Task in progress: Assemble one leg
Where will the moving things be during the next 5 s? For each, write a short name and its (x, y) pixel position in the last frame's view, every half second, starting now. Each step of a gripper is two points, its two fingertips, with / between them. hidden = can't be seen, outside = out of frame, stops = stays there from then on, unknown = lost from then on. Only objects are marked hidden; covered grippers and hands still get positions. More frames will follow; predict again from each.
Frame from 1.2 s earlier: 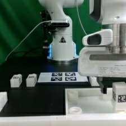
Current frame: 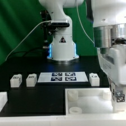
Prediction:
gripper: (115, 92)/(118, 96) (115, 91)/(118, 97) (114, 91)/outside (110, 93)/outside (114, 93)/outside (117, 93)/outside (119, 93)/(123, 97) (120, 92)/(124, 99) (114, 92)/outside (109, 95)/outside (116, 98)/outside

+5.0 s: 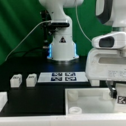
gripper: (116, 98)/outside (117, 97)/outside (112, 97)/(119, 101) (115, 95)/(114, 100) (113, 93)/(118, 102) (106, 95)/outside (108, 96)/outside (116, 97)/outside (119, 97)/(125, 101) (122, 98)/(121, 102) (122, 96)/(121, 105)

